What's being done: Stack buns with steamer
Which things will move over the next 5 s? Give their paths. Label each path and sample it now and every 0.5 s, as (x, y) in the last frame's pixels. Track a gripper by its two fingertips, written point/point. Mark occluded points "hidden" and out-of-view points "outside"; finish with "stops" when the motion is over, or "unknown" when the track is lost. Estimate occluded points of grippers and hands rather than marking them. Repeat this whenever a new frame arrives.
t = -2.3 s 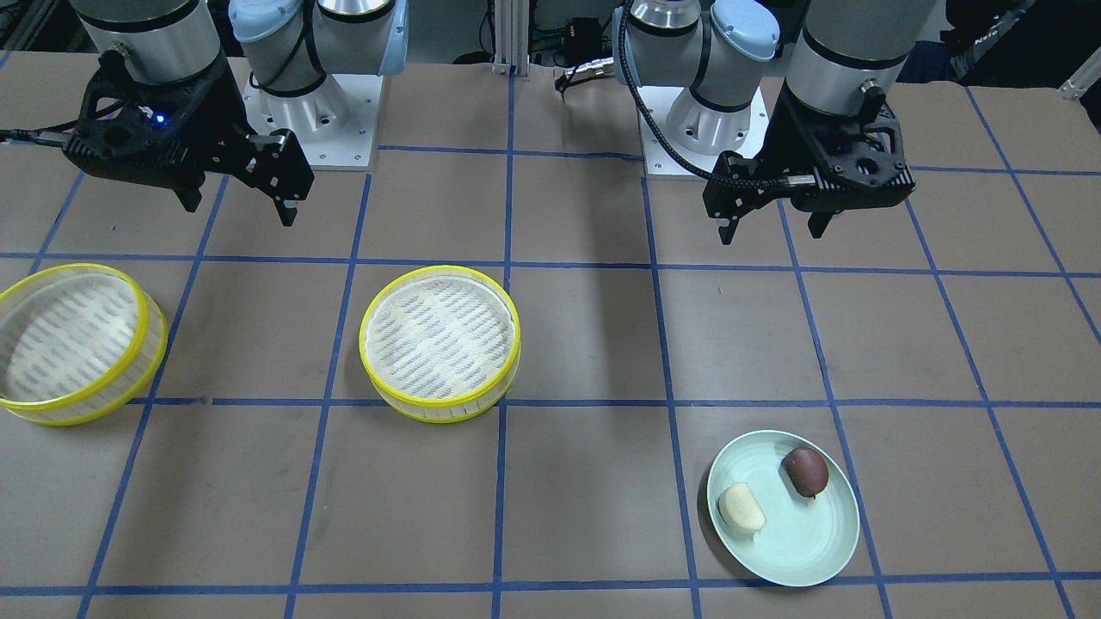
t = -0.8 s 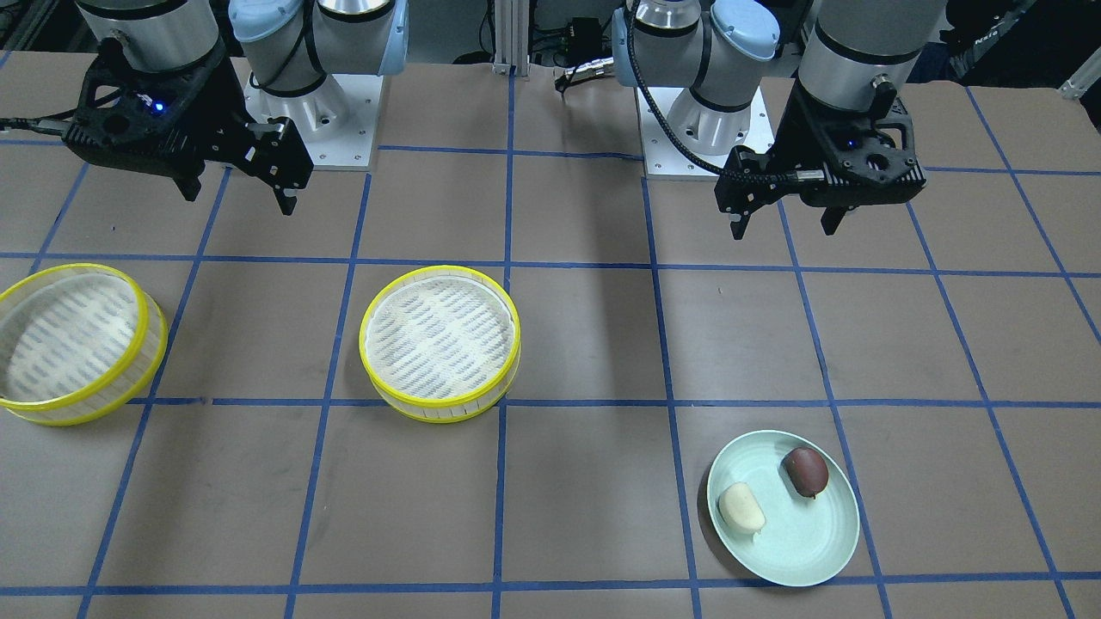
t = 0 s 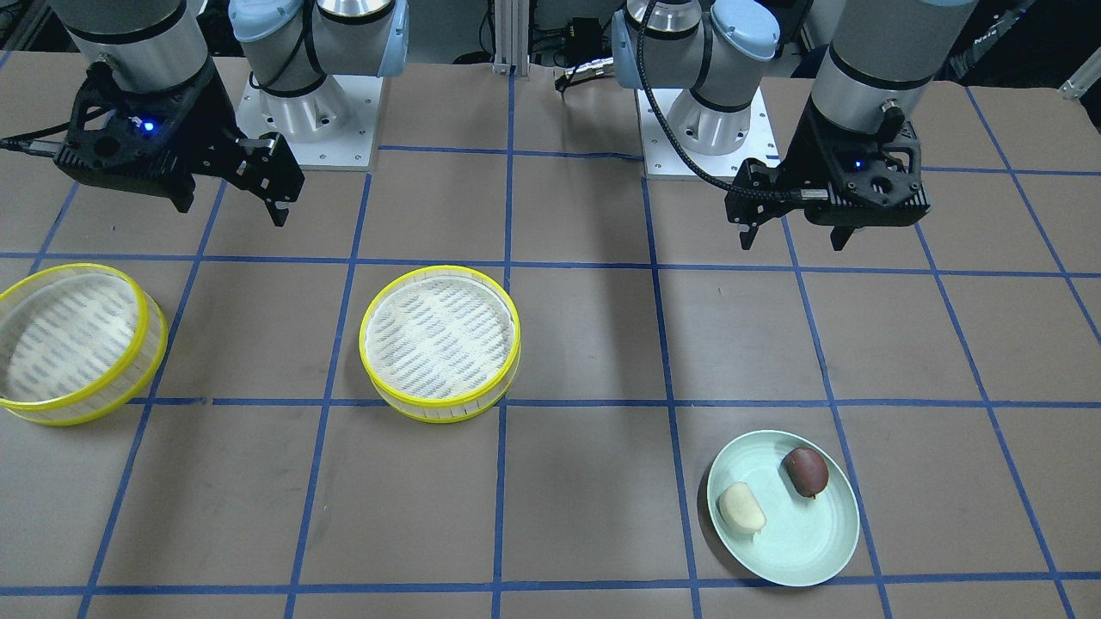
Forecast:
yellow-rimmed steamer tray: (76, 344) (76, 344) (76, 344) (76, 344) (76, 344) (72, 344) (67, 344) (86, 330) (113, 312) (140, 293) (201, 298)
white bun: (741, 507) (741, 507) (741, 507) (741, 507) (741, 507) (755, 506) (772, 504) hidden hidden hidden hidden
robot's left gripper: (829, 247)/(747, 246) (848, 325)/(769, 320) (809, 441)/(737, 431) (787, 487)/(723, 484) (774, 509)/(723, 509) (752, 511)/(739, 511) (772, 504)/(767, 504) (715, 457)/(711, 457) (564, 390)/(561, 390) (477, 325)/(473, 325) (484, 317)/(479, 316)
robot's right gripper: (279, 220)/(191, 208) (209, 235)/(119, 227) (102, 252)/(12, 250) (59, 264)/outside (18, 299)/outside (4, 343)/outside outside outside outside (40, 283)/(33, 282) (125, 273)/(118, 272)

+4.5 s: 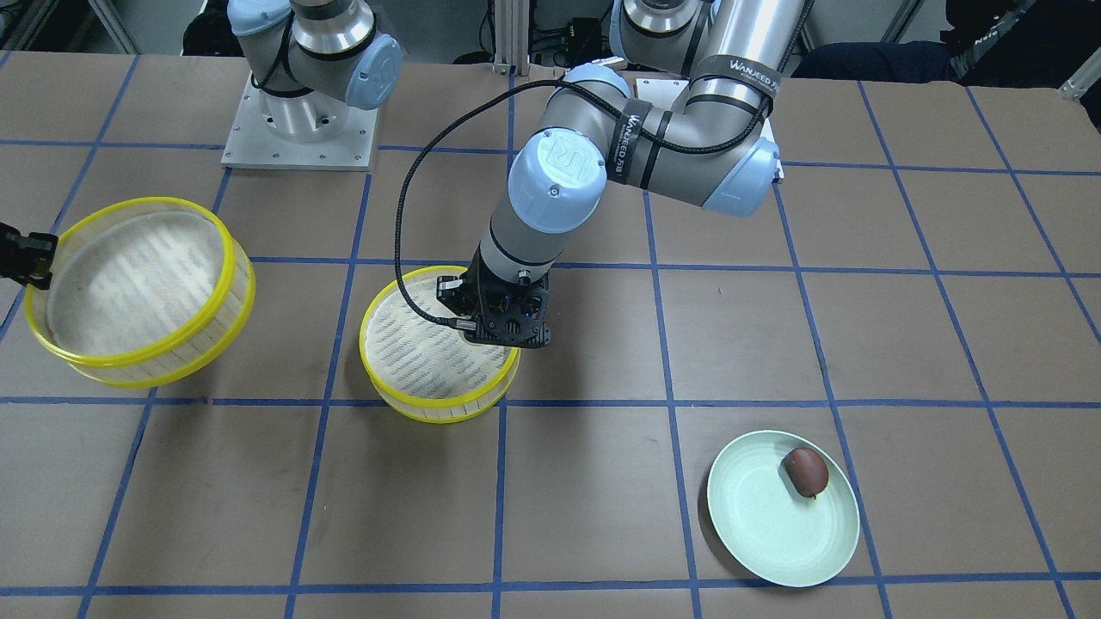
yellow-rimmed steamer tray: (141, 292) (204, 298) (267, 304) (306, 310) (338, 315) (406, 317) (433, 317) stops
robot's left gripper: (476, 324)/(473, 323) (485, 317)/(479, 317) (505, 321)/(458, 314) (512, 320)/(450, 313) (580, 353)/(513, 347) (766, 409)/(695, 401) (847, 447)/(777, 444) (858, 481)/(795, 482) (846, 483)/(786, 484) (835, 485)/(786, 485) (814, 487)/(800, 487)
robot's right gripper: (45, 281)/(38, 281) (129, 273)/(122, 273) (181, 287)/(174, 287) (214, 292)/(207, 292) (254, 296)/(248, 296) (335, 304)/(329, 304) (356, 304)/(351, 304) (355, 303)/(349, 303) (359, 306)/(353, 306) (361, 307)/(355, 306) (377, 307)/(338, 304)

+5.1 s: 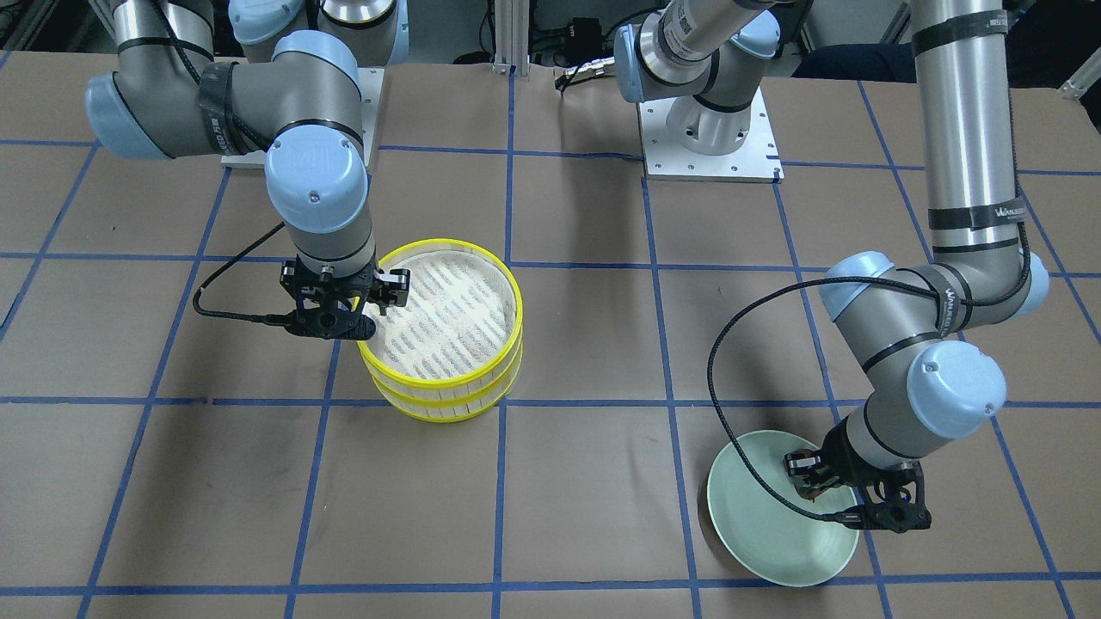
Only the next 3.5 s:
brown bun: (810, 476) hidden hidden (506, 356) hidden (489, 303) stops
robot's left gripper: (813, 487)/(801, 487) (797, 487)/(788, 487) (648, 434)/(641, 434) (497, 350)/(490, 350) (483, 317)/(477, 316) (503, 311)/(462, 308) (553, 305)/(485, 302) (707, 292)/(628, 286)
robot's right gripper: (381, 307)/(332, 304) (363, 270)/(282, 264) (344, 196)/(265, 190) (329, 181)/(237, 172) (319, 181)/(228, 170) stops

